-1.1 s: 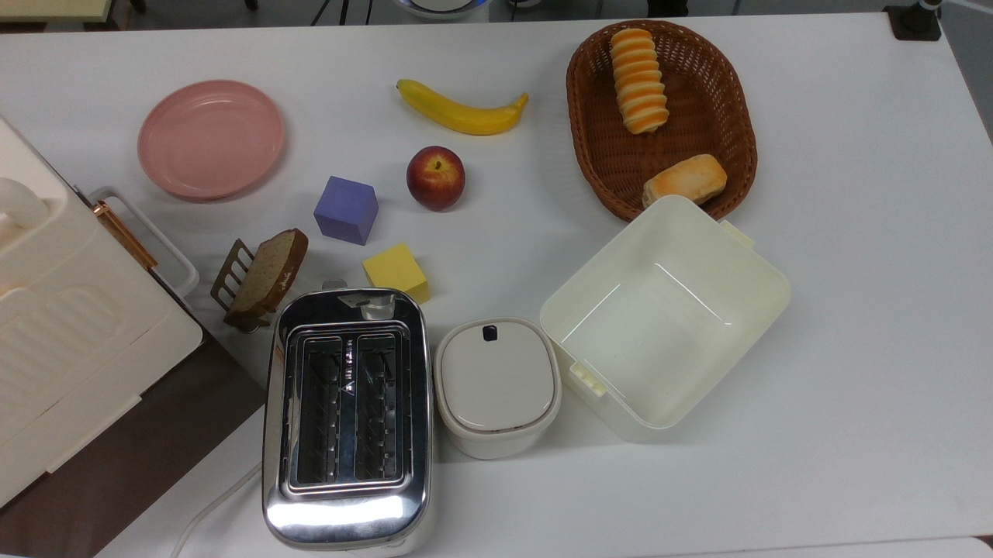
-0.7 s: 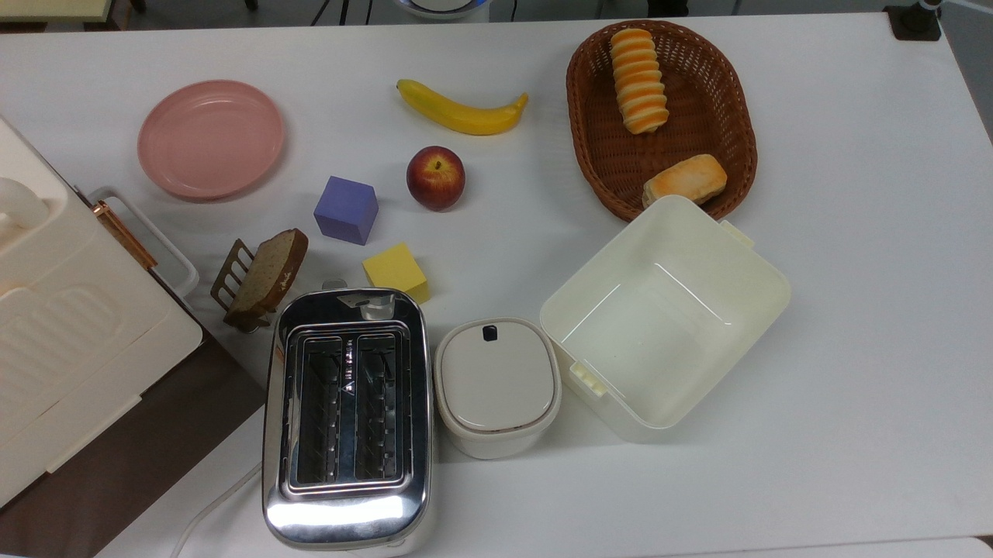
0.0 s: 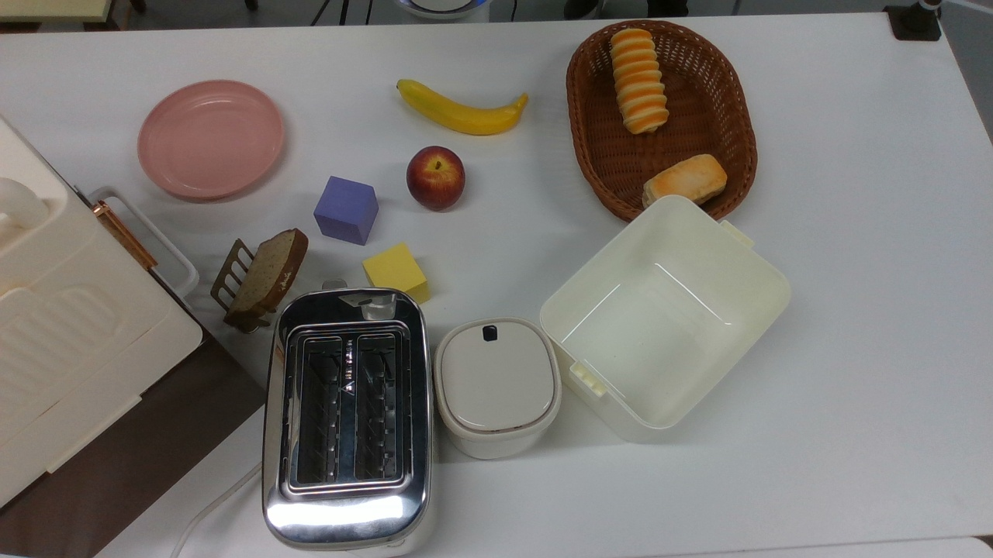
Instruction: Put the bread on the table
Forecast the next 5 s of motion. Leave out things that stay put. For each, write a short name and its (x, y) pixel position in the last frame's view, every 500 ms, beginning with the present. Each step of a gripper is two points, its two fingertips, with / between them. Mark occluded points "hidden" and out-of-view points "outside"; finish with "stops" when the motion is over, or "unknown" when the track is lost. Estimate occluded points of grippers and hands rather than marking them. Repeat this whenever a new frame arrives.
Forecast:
gripper: outside outside (350, 5)/(433, 8) (397, 1)/(480, 3) outside outside outside outside (574, 16)/(639, 28) (582, 18)/(645, 25) (599, 36)/(658, 41)

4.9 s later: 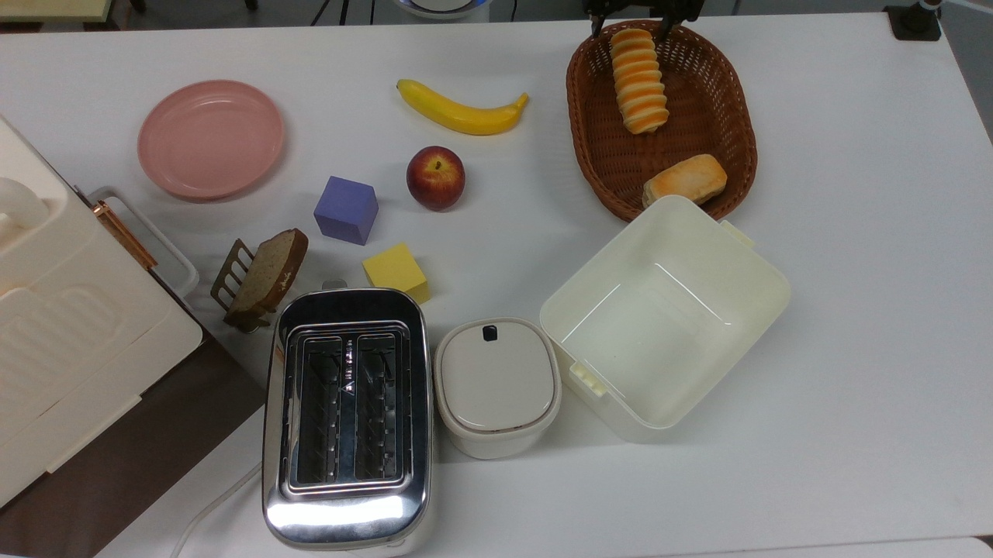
long ridged bread roll: (638, 81) (638, 81) (638, 81) (638, 81) (639, 82) (642, 92) (618, 100) (575, 119) (532, 153) (499, 183) (522, 197)
gripper: (598, 34)/(658, 39) (598, 45)/(654, 51) (612, 53)/(668, 57) (610, 63)/(664, 67) (625, 78)/(650, 80) (641, 87)/(650, 88) (615, 96)/(623, 97) (572, 109)/(581, 111) (527, 144)/(536, 146) (492, 171)/(518, 180) (447, 155)/(514, 181)

